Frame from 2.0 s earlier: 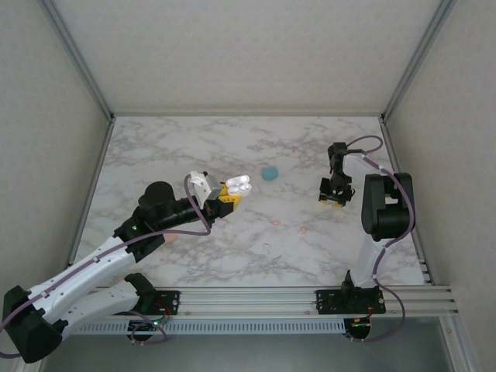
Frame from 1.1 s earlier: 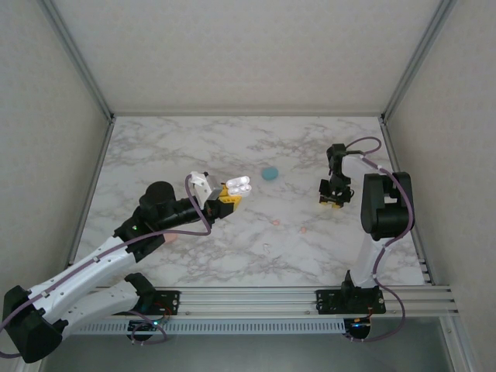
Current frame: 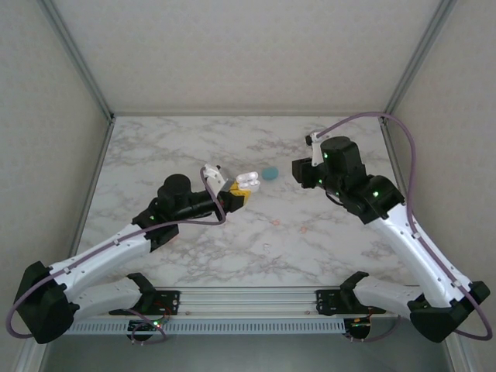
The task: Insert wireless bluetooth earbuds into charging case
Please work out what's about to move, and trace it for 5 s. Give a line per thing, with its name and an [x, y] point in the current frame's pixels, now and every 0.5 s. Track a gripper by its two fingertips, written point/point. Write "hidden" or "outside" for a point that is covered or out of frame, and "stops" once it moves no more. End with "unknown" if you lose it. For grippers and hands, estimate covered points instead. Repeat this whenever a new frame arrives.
white charging case: [248, 181] [251, 177] [251, 177] [251, 177] [251, 176] [251, 176] [248, 177] [230, 180] [219, 182] stops
white earbud: hidden hidden hidden hidden hidden hidden [253, 179] [237, 182] [226, 182] stops
left gripper: [243, 181]/[250, 191] [246, 177]/[254, 188] [246, 177]/[255, 188] [246, 177]/[255, 188] [246, 177]/[255, 187] [245, 176]/[254, 187] [242, 176]/[250, 187] [224, 180]/[234, 191] [214, 182]/[224, 192] stops
right gripper: [297, 171]/[299, 174] [261, 166]/[263, 170] [255, 166]/[257, 171] [251, 172]/[253, 177] [250, 176]/[250, 181] [252, 174]/[248, 182] [279, 161]/[276, 168] [295, 197]/[298, 204] [266, 241]/[281, 242] [260, 247]/[275, 246] [262, 247]/[273, 246]

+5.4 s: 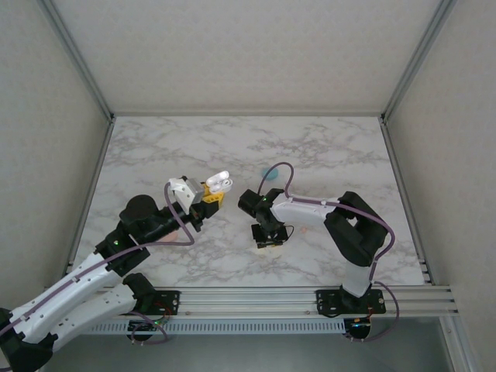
white charging case: [219, 182] [229, 180] [240, 178] [247, 178] hidden hidden hidden [246, 188] [246, 189] [244, 191] [242, 183]
white earbud: [226, 183] [236, 181] [243, 180] hidden hidden hidden hidden [253, 190] [253, 191] hidden hidden
white earbud: [267, 247] hidden hidden hidden hidden hidden hidden [243, 193] [243, 193] hidden hidden
left gripper: [214, 182]/[224, 193] [225, 180]/[234, 191] [236, 179]/[244, 189] [243, 178]/[252, 188] [244, 177]/[252, 187] [244, 177]/[253, 187] [242, 177]/[250, 187] [241, 188]/[248, 198] [241, 189]/[248, 199] [237, 188]/[245, 200] [235, 180]/[244, 189]
right gripper: [264, 247]/[271, 246] [267, 207]/[270, 209] [260, 176]/[261, 180] [247, 169]/[247, 174] [241, 173]/[241, 178] [238, 175]/[238, 180] [239, 170]/[238, 178] [244, 158]/[244, 164] [243, 170]/[244, 177] [261, 182]/[262, 189] [272, 183]/[274, 190]

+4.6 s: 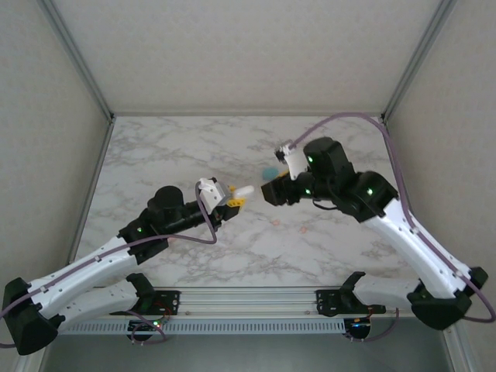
white charging case: [243, 191] [242, 181] [252, 180] stops
left gripper: [236, 188]/[245, 200] [235, 178]/[244, 187] [250, 175]/[252, 185] [249, 175]/[250, 186] [249, 175]/[249, 186] [240, 172]/[238, 187] [197, 186]/[195, 199] [152, 190]/[156, 200] [140, 191]/[146, 201] stops
right gripper: [264, 184]/[266, 191] [274, 183]/[277, 189] [291, 191]/[293, 197] [291, 193]/[293, 200] [291, 196]/[292, 202] [285, 199]/[287, 205] [241, 221]/[244, 227] [196, 230]/[199, 238] [170, 230]/[177, 245] [163, 231]/[173, 247] [164, 233]/[171, 246]

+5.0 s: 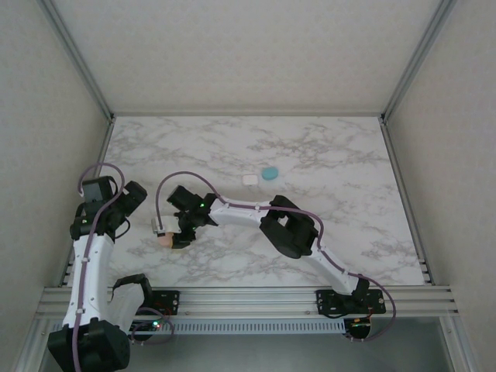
pink charging case: [167, 239] [199, 214] [240, 191] [241, 195] [241, 196] [241, 195] [242, 195] [242, 195] [241, 191] [238, 186] [235, 182]
left gripper: [139, 189]/[145, 199] [146, 177]/[154, 188] [199, 183]/[212, 195] [222, 186]/[231, 208] [233, 187]/[239, 211] [234, 186]/[241, 208] [235, 185]/[242, 204] [236, 184]/[244, 204] [233, 183]/[243, 200] [230, 178]/[243, 194] [226, 177]/[239, 192]
right gripper: [164, 233]/[171, 246] [205, 205]/[202, 220] [246, 185]/[242, 200] [245, 188]/[244, 203] [245, 189]/[245, 204] [245, 188]/[245, 204] [245, 187]/[246, 204] [246, 187]/[246, 204] [249, 183]/[246, 199] [251, 175]/[244, 189] [267, 176]/[263, 188]

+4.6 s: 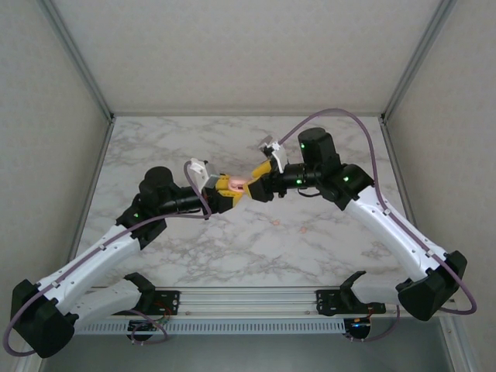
pink charging case: [238, 184] [234, 181] [230, 177] [226, 175] [227, 176] stops
left gripper: [229, 177]/[243, 193] [226, 177]/[238, 192] [222, 176]/[234, 190] [218, 175]/[230, 189] [219, 176]/[232, 190] stops
right gripper: [251, 174]/[243, 187] [271, 177]/[268, 188] [292, 179]/[292, 189] [304, 216]/[311, 222] [300, 226]/[312, 232] [297, 227]/[308, 233] [294, 226]/[304, 232] [291, 224]/[303, 230] [290, 222]/[302, 227] stops

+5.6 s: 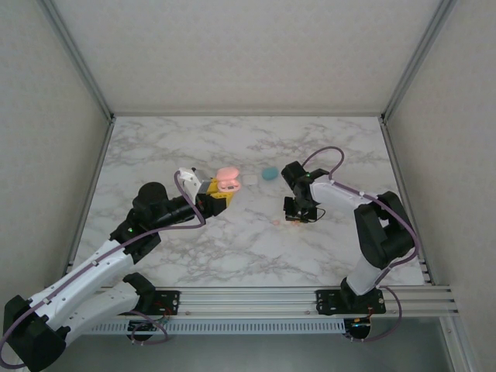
pink charging case: [228, 180] [228, 179] [228, 179] [227, 179] [225, 179] [228, 181] [236, 185] [238, 183] stops
pink earbud: [295, 223] [294, 225] [294, 227] [277, 219] [254, 205] [253, 191] [248, 185] stops
right gripper: [291, 222]/[299, 224] [290, 225]/[299, 226] [290, 227]/[298, 227] [274, 217]/[279, 218] [251, 200]/[254, 204] [250, 187]/[253, 191] [246, 179]/[247, 184] [243, 179]/[245, 184] [242, 178]/[244, 183] [242, 176]/[244, 182] [244, 172]/[246, 180]

